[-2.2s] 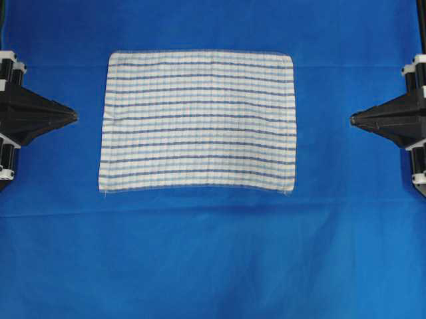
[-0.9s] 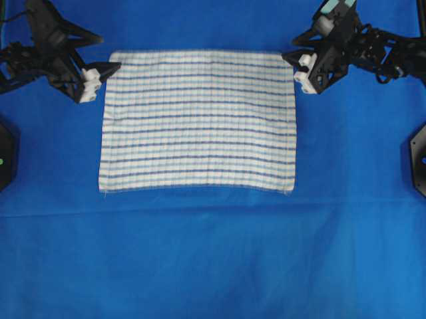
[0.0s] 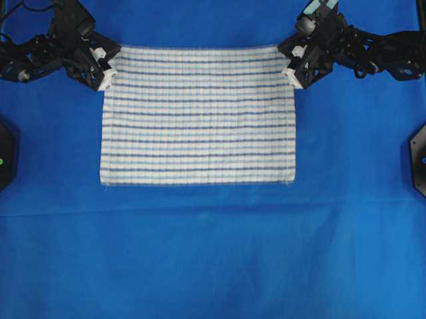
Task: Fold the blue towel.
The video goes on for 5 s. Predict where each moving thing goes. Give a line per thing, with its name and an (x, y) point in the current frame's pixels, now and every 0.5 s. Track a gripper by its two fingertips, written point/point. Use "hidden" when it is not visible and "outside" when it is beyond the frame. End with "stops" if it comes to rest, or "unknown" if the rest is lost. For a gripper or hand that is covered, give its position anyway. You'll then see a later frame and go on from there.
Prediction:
blue and white striped towel: (198, 116) (198, 116) (198, 119) (198, 130) (198, 141) (198, 150) stops
robot's left gripper: (119, 47)/(121, 50) (125, 43)/(127, 46) (122, 43)/(125, 47) (115, 85)/(116, 89) (113, 131)/(114, 136) (109, 154)/(109, 159) (110, 155)/(109, 161) (111, 130)/(111, 164) (112, 107)/(118, 138) (112, 104)/(121, 130) (114, 115)/(116, 118)
robot's right gripper: (279, 55)/(287, 45) (281, 54)/(289, 44) (284, 48)/(292, 37) (288, 90)/(293, 77) (286, 138)/(289, 124) (288, 152)/(290, 138) (285, 161)/(290, 140) (280, 152)/(289, 118) (284, 129)/(297, 98) (282, 133)/(296, 104) (286, 125)/(291, 114)

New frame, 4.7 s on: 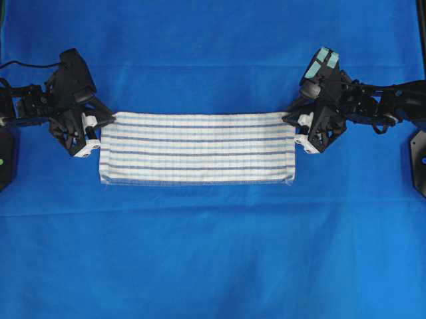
blue and white striped towel: (198, 149) (198, 149) (201, 131) (212, 116) (224, 102) (237, 93) (261, 107) (294, 111) (277, 118) (260, 119) (244, 120)
robot's left gripper: (114, 113)/(117, 120) (114, 115)/(115, 118) (112, 106)/(113, 109) (99, 104)/(99, 108) (148, 141)/(148, 145) (228, 183)/(227, 187) (277, 198)/(277, 203) (313, 206)/(313, 210) (270, 203)/(269, 207) (233, 202)/(233, 206) (234, 197)/(233, 215)
robot's right gripper: (283, 128)/(294, 107) (285, 124)/(291, 113) (290, 107)/(295, 94) (302, 96)/(307, 82) (287, 51)/(295, 39) (253, 13)/(261, 1) (239, 0)/outside (296, 13)/(305, 1) (261, 15)/(269, 3) (230, 18)/(237, 6) (226, 26)/(240, 3)

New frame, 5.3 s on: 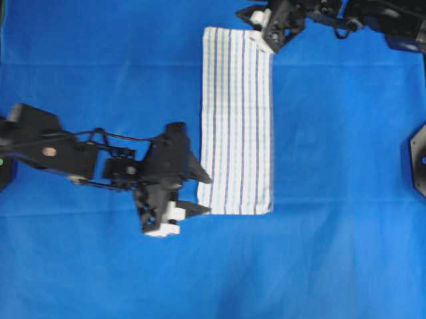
blue and white striped towel: (236, 122) (236, 122) (236, 122) (236, 122) (236, 122) (236, 121) (237, 119) (237, 116) (238, 104) (238, 106) (238, 123)
robot's left gripper: (214, 182)/(212, 212) (176, 123)/(175, 156) (161, 102)/(162, 134) (168, 66)/(174, 101) (198, 9)/(216, 43) (214, 11)/(232, 40) (227, 30)/(229, 33) (226, 28)/(228, 31) (226, 11)/(228, 15) (229, 15)/(230, 19) (217, 60)/(218, 64)
robot's right gripper: (233, 19)/outside (272, 77)/(285, 41) (287, 107)/(296, 68) (285, 74)/(300, 39) (269, 35)/(291, 6) (258, 45)/(278, 19) (263, 39)/(271, 29) (262, 37)/(271, 28) (261, 17)/(270, 7) (265, 23)/(274, 12) (269, 71)/(275, 58)

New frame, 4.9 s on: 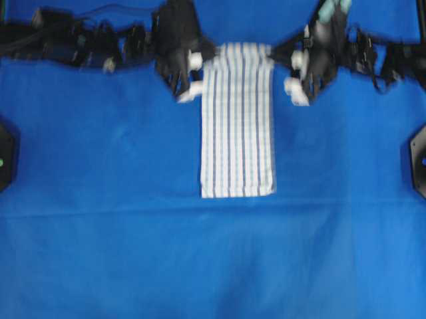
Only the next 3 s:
blue and white striped towel: (238, 120) (238, 140) (237, 150) stops
robot's left gripper: (219, 50)/(220, 54) (218, 110)/(218, 114) (212, 159)/(212, 163) (218, 166)/(218, 171) (219, 167)/(219, 172) (215, 154)/(213, 181) (177, 138)/(174, 169)
robot's right gripper: (267, 60)/(274, 47) (273, 118)/(277, 103) (269, 163)/(271, 148) (270, 171)/(273, 157) (270, 172)/(272, 158) (264, 182)/(269, 149) (284, 171)/(285, 132)

